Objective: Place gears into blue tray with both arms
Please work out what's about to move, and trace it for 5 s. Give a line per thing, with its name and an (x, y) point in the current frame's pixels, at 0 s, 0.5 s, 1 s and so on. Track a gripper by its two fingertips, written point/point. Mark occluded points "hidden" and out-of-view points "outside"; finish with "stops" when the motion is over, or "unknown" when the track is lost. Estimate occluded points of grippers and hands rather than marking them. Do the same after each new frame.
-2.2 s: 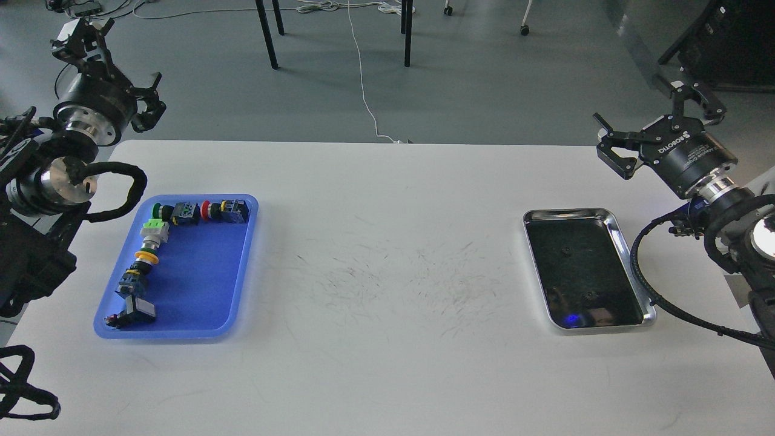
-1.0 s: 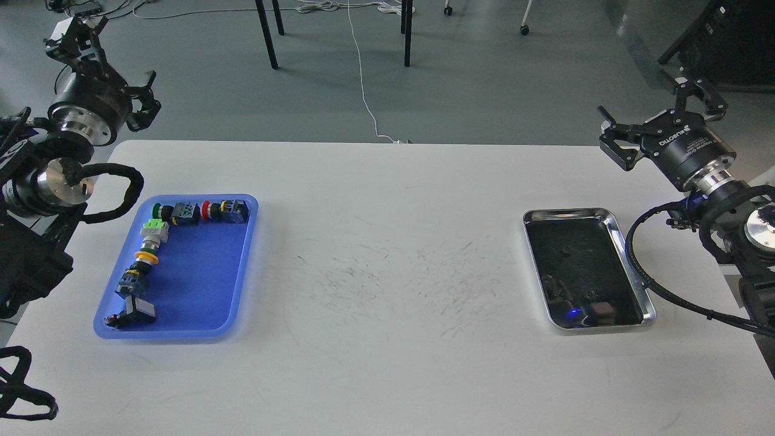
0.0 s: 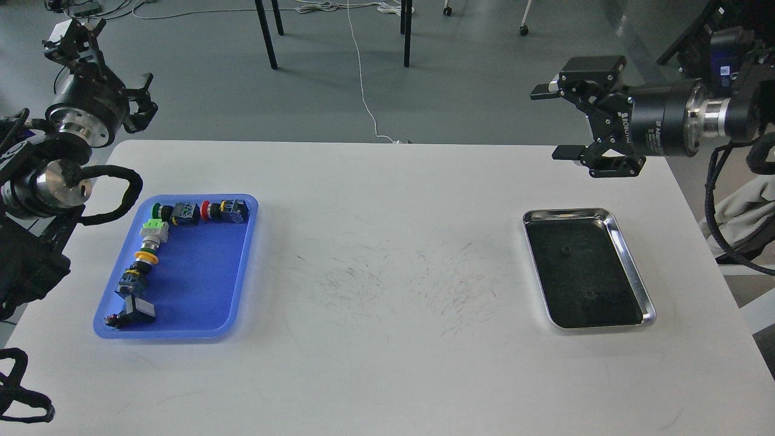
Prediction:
small black gear: (567, 251) (567, 251) (567, 251) (567, 251) (566, 250) (559, 242) (535, 224) (432, 203) (341, 260) (350, 284) (357, 293)
robot's left gripper: (97, 25)/(143, 73) (93, 24)/(139, 73) (88, 23)/(135, 72) (82, 21)/(130, 71) (76, 21)/(124, 70) (75, 22)/(123, 71) (73, 22)/(121, 71) (72, 18)/(121, 68) (58, 12)/(109, 63) stops
robot's right gripper: (533, 100)/(555, 152) (548, 219)/(595, 227) (538, 242)/(583, 250) (542, 247)/(585, 253) (547, 245)/(578, 250) (559, 251)/(568, 252) (536, 223)/(536, 223) (379, 202)/(380, 202) (338, 256)/(339, 257) (350, 288)/(353, 289) (340, 274)/(376, 295)

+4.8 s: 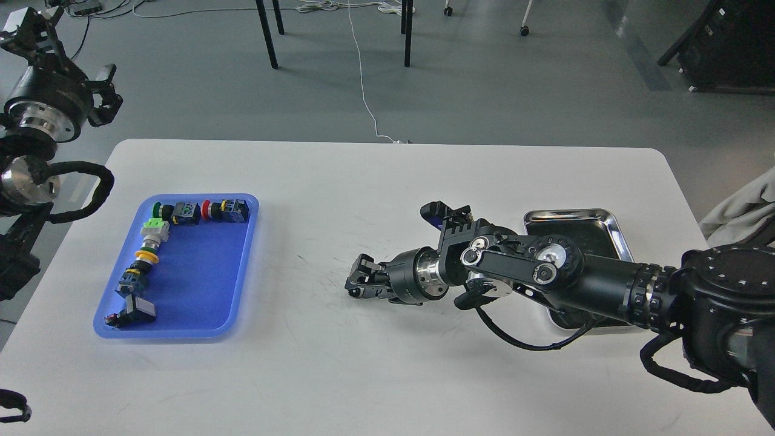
small black gear: (355, 292) (361, 296) (360, 296) (360, 296) (360, 296) (360, 296) (360, 296) (360, 296) (360, 296) (339, 280) (238, 217)
robot's left gripper: (55, 14)/(106, 64) (47, 15)/(98, 65) (59, 19)/(107, 70) outside/(118, 41) (174, 86)/(150, 124) (291, 218)/(247, 205) (361, 288)/(323, 259) (380, 310)/(347, 282) (374, 307)/(356, 293) (351, 294)/(347, 291) (216, 208)/(210, 206)
robot's right gripper: (341, 278)/(375, 296) (322, 218)/(355, 249) (398, 38)/(388, 100) (632, 33)/(573, 75) (688, 93)/(626, 128) (691, 127)/(632, 159) (693, 134)/(634, 165) (695, 136)/(636, 166) (693, 136)/(635, 167) stops

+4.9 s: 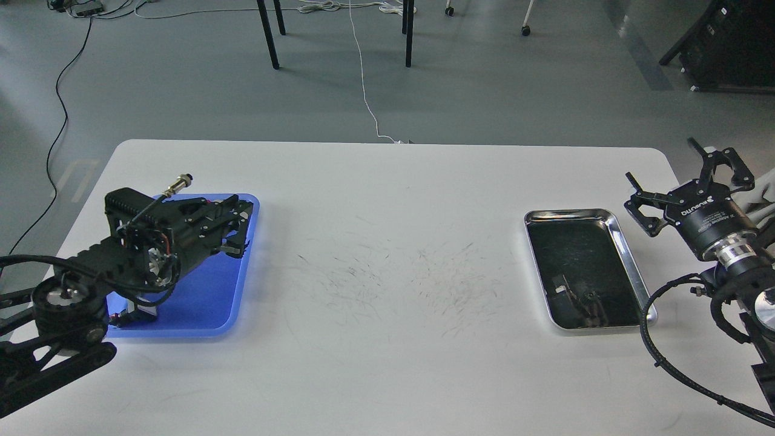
small black gear: (246, 211) (204, 246) (202, 250) stops
robot's left gripper: (242, 205)/(237, 203) (203, 239)/(197, 239) (218, 250)/(174, 247) (172, 120)/(128, 135) (101, 54)/(124, 108) (119, 80)/(158, 127) (111, 88)/(150, 134) (124, 96)/(161, 142) (117, 94)/(154, 140) stops
robot's right gripper: (689, 140)/(632, 171) (685, 143)/(629, 175) (692, 142)/(635, 174) (692, 133)/(635, 166) (613, 48)/(566, 108) (507, 132)/(537, 173) (562, 255)/(611, 256) (579, 295)/(629, 295) (570, 292)/(616, 291) (581, 296)/(610, 296) (590, 295)/(590, 295)

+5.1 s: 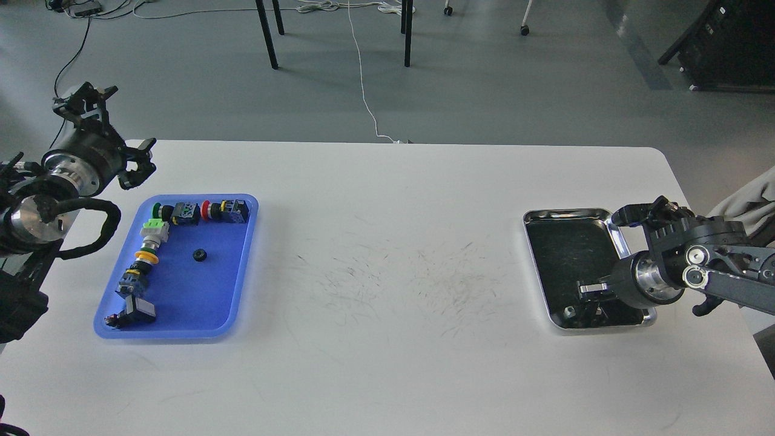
small black gear: (584, 294) (476, 200) (315, 243) (360, 281) (348, 290) stops
robot's left gripper: (111, 92)/(148, 138) (105, 87)/(144, 133) (88, 73)/(130, 121) (84, 71)/(126, 119) (83, 71)/(126, 118) (83, 71)/(125, 118) (85, 70)/(125, 119) (132, 49)/(150, 103) (247, 134)/(212, 152) (338, 264)/(300, 232) (355, 304)/(322, 273)
robot's right gripper: (588, 294)/(589, 294) (478, 194)/(479, 194) (319, 241)/(320, 241) (362, 278)/(363, 278) (341, 288)/(352, 292) (325, 272)/(355, 286) (318, 150)/(343, 187) (450, 69)/(424, 120) (635, 93)/(580, 120) (651, 116)/(596, 136) (652, 121)/(597, 141)

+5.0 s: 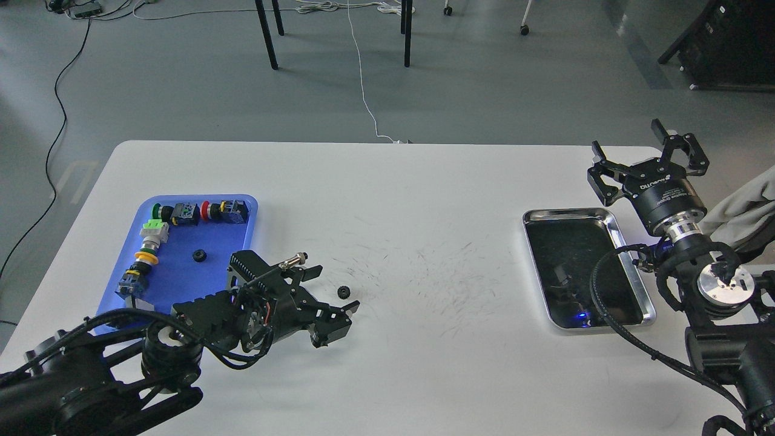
small black gear: (344, 292) (344, 292) (344, 292) (296, 267) (199, 218) (191, 239) (190, 267) (191, 285) stops
robot's left gripper: (354, 304)/(321, 273) (364, 304)/(339, 284) (351, 298)/(343, 291) (340, 269)/(338, 267) (199, 204)/(196, 203) (193, 273)/(189, 272) (194, 282)/(186, 281) (199, 286)/(175, 283) (156, 194)/(106, 196) (69, 5)/(74, 62) (152, 58)/(187, 107)
robot's right gripper: (652, 121)/(597, 141) (654, 122)/(599, 142) (655, 123)/(599, 143) (661, 121)/(605, 142) (658, 121)/(602, 143) (651, 123)/(596, 147) (652, 123)/(597, 148) (651, 124)/(596, 148) (657, 110)/(600, 136) (637, 81)/(580, 113) (628, 85)/(572, 115)

